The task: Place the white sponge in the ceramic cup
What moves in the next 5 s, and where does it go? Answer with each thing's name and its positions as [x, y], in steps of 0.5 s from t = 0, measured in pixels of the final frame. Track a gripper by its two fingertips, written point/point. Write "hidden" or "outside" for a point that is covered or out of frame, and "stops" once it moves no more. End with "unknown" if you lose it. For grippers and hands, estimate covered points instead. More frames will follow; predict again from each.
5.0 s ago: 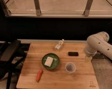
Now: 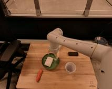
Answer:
robot's right gripper: [58, 59]/[49, 54] [56, 59]/[47, 55] [58, 59]/[50, 56] [58, 57]/[54, 56] [60, 58]/[56, 56] [60, 61]/[49, 58] [59, 61]/[52, 59] [61, 60]/[52, 57] [56, 62]/[46, 61] [55, 64]/[45, 63] [55, 65]/[45, 64]

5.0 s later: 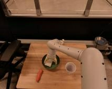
white sponge: [49, 62] [50, 61] [51, 60] [53, 60] [54, 59] [55, 58] [56, 58] [58, 57] [59, 56] [60, 55] [61, 55]
robot's right gripper: [55, 65]/[45, 64] [55, 65]/[45, 64] [55, 65]/[45, 64] [55, 65]/[45, 64] [55, 65]/[45, 64] [52, 65]/[48, 64] [50, 64]/[49, 64] [53, 63]/[49, 62] [54, 60]/[51, 60] [57, 58]/[54, 57] [61, 57]/[58, 57]

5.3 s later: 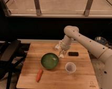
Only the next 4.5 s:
white sponge: [62, 54] [63, 56] [64, 57] [65, 58] [66, 60] [66, 61] [67, 62] [68, 63] [69, 64] [72, 66]
robot's right gripper: [63, 57]/[60, 57] [65, 59]/[62, 59] [67, 62]/[64, 61] [68, 64]/[65, 64] [68, 65]/[65, 64] [68, 65]/[65, 64] [68, 66]/[65, 64] [68, 66]/[65, 65] [69, 66]/[66, 65] [75, 69]/[66, 66]

